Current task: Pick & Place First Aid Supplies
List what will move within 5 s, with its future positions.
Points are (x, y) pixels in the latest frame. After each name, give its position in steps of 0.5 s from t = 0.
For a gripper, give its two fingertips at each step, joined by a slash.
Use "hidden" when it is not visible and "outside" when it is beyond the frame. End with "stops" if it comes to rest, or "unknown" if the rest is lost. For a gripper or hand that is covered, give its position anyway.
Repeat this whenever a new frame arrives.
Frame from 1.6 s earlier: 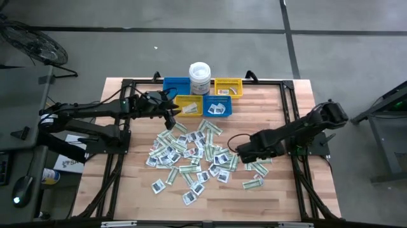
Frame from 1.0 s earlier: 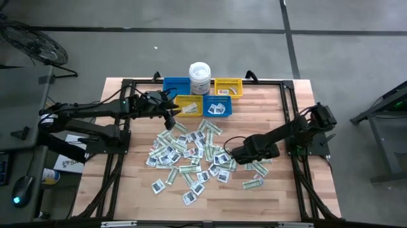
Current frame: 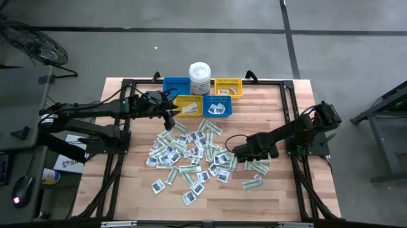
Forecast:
long wrapped bandage: (261, 161) (261, 160) (263, 157) hidden (225, 124) (213, 121) (211, 119) (207, 115) (205, 111) (203, 107) (196, 105)
robot's left gripper: (178, 107)/(180, 111) (178, 107)/(180, 111) (178, 107)/(180, 111) (181, 106)/(183, 110) (190, 108)/(191, 112) (197, 112)/(197, 115) (202, 110)/(201, 113) (202, 111)/(201, 114) (202, 110)/(201, 111) (202, 110)/(202, 110) (195, 106)/(195, 106)
robot's right gripper: (256, 160)/(261, 159) (256, 160)/(256, 160) (259, 156)/(259, 156) (251, 143)/(251, 143) (228, 126)/(228, 126) (221, 122)/(221, 122) (218, 119)/(218, 119) (213, 114)/(213, 114) (212, 110)/(212, 110) (212, 108)/(213, 106) (215, 103)/(217, 98)

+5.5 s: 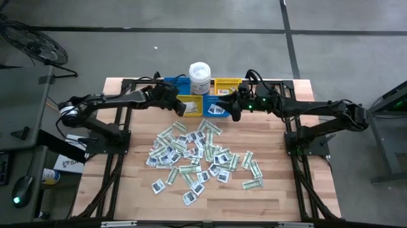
robot's left gripper: (185, 105)/(185, 105) (189, 107)/(189, 107) (188, 106)/(190, 107) (184, 100)/(187, 101) (187, 107)/(189, 109) (190, 125)/(191, 128) (189, 138)/(191, 142) stops
robot's right gripper: (216, 103)/(219, 98) (217, 103)/(219, 98) (217, 103)/(219, 98) (218, 108)/(220, 103) (229, 126)/(234, 123) (245, 153)/(249, 147) (254, 164)/(261, 160) (254, 173)/(262, 170) (252, 176)/(260, 173) (258, 170)/(264, 167) (259, 169)/(260, 168)

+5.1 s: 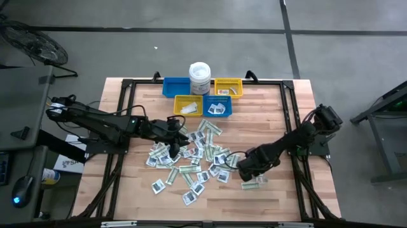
long wrapped bandage: hidden hidden hidden (218, 136) (215, 128) (211, 121) (206, 113) (201, 105) (196, 105) (193, 107) (193, 107)
robot's left gripper: (188, 139)/(190, 143) (189, 139)/(190, 143) (197, 137)/(197, 142) (198, 126)/(195, 130) (207, 120)/(204, 124) (215, 121)/(212, 125) (215, 120)/(215, 120) (208, 102)/(208, 102) (195, 99)/(195, 99) (193, 103)/(193, 104) (192, 102)/(193, 105)
robot's right gripper: (259, 168)/(260, 168) (252, 162)/(252, 162) (231, 153)/(231, 153) (216, 142)/(216, 142) (210, 132)/(210, 132) (211, 130)/(211, 130) (212, 130)/(212, 129) (218, 113)/(218, 107) (225, 104)/(227, 98) (226, 103)/(230, 98) (230, 109)/(234, 105)

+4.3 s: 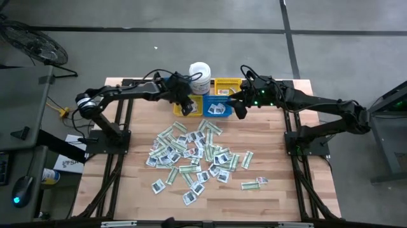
long wrapped bandage: (247, 160) (247, 160) (247, 160) (247, 160) (247, 160) (247, 160) (246, 160) (246, 156) (244, 149) (238, 130) (236, 108)
robot's left gripper: (193, 103)/(193, 103) (193, 102)/(193, 105) (188, 100)/(189, 104) (189, 106)/(190, 109) (193, 119)/(194, 122) (194, 127)/(195, 130) (194, 128)/(195, 131) (193, 128)/(194, 132) (194, 129)/(194, 132) (212, 121)/(212, 124) (220, 109)/(220, 112)
robot's right gripper: (226, 102)/(229, 97) (228, 105)/(232, 101) (236, 119)/(240, 115) (248, 142)/(253, 137) (251, 156)/(253, 150) (250, 155)/(252, 148) (249, 159)/(251, 151) (250, 155)/(252, 152) (250, 151)/(250, 151) (240, 128)/(240, 128) (239, 104)/(239, 104)

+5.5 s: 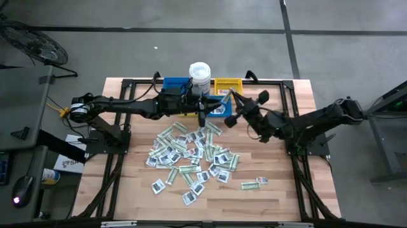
long wrapped bandage: (227, 96) (218, 98) (218, 99) (215, 99) (195, 99) (192, 103) (189, 107) stops
robot's left gripper: (220, 100)/(221, 103) (220, 98)/(221, 101) (220, 100)/(220, 100) (217, 99)/(217, 99) (192, 103)/(192, 103) (188, 106)/(188, 106) (187, 108)/(187, 108) (183, 106)/(185, 108) (177, 100)/(179, 102) (181, 103)/(182, 105) (185, 124)/(187, 126)
robot's right gripper: (232, 92)/(232, 92) (223, 94)/(223, 94) (223, 95)/(223, 95) (223, 94)/(232, 88) (237, 86)/(248, 81) (238, 86)/(249, 82) (242, 86)/(254, 82) (242, 87)/(254, 83) (241, 95)/(252, 91) (232, 108)/(242, 102) (229, 143)/(234, 135)

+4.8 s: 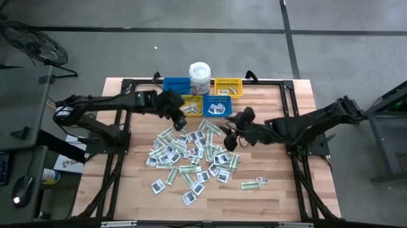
small ointment packet: (262, 181) (262, 181) (262, 181) (262, 181) (262, 181) hidden hidden hidden hidden (245, 115) (241, 89)
robot's left gripper: (184, 114)/(186, 117) (185, 134)/(187, 137) (181, 146)/(182, 150) (181, 145)/(182, 149) (182, 144)/(182, 147) (182, 142)/(183, 146) (182, 142)/(183, 146) (182, 141)/(183, 145) (179, 119)/(181, 122) (178, 104)/(180, 107) (176, 95)/(177, 97)
robot's right gripper: (220, 128)/(225, 120) (254, 159)/(260, 152) (268, 182)/(270, 173) (264, 183)/(268, 175) (265, 182)/(268, 177) (267, 185)/(269, 182) (266, 182)/(267, 181) (260, 176)/(260, 176) (250, 149)/(250, 149) (249, 113)/(249, 113) (245, 88)/(245, 88)

